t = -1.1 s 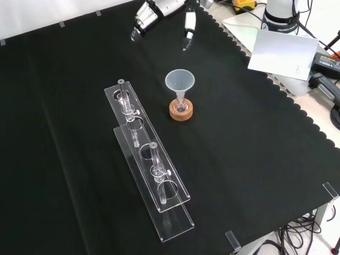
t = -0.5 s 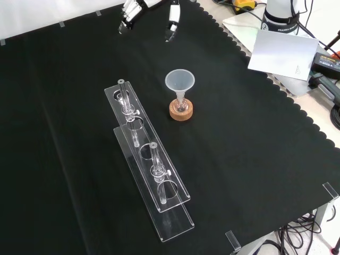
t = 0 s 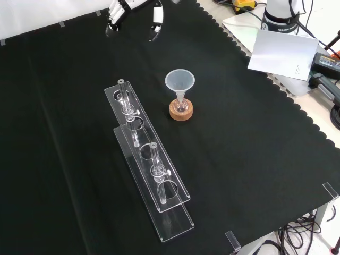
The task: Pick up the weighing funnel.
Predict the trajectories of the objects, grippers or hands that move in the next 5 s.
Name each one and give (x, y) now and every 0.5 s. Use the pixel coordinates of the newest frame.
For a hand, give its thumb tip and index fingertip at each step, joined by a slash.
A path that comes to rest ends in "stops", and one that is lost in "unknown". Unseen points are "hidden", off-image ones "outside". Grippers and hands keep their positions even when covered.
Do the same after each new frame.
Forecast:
white and black robot hand: (150, 41)/(108, 36) (144, 53)/(104, 51) (138, 65)/(101, 67) (140, 76)/(103, 81) (142, 86)/(106, 91) (143, 91)/(107, 98) (144, 95)/(108, 102) (143, 98)/(108, 104) (140, 99)/(107, 105) (139, 100)/(108, 105) (138, 101)/(110, 104)

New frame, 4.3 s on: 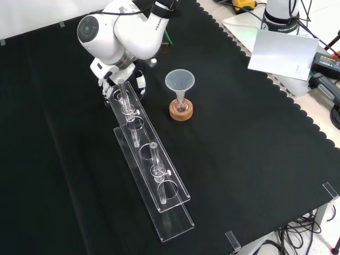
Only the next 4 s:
small clear glass weighing funnel: (122, 103) (123, 102) (124, 102) (125, 101) (125, 99) (122, 89) (119, 75) (119, 61) (126, 53)
white and black robot hand: (139, 100)/(107, 105) (138, 101)/(109, 105) (137, 101)/(111, 104) (137, 102)/(114, 104) (136, 100)/(115, 101) (134, 91)/(112, 90) (130, 77)/(108, 75) (131, 64)/(108, 60) (139, 57)/(115, 52)

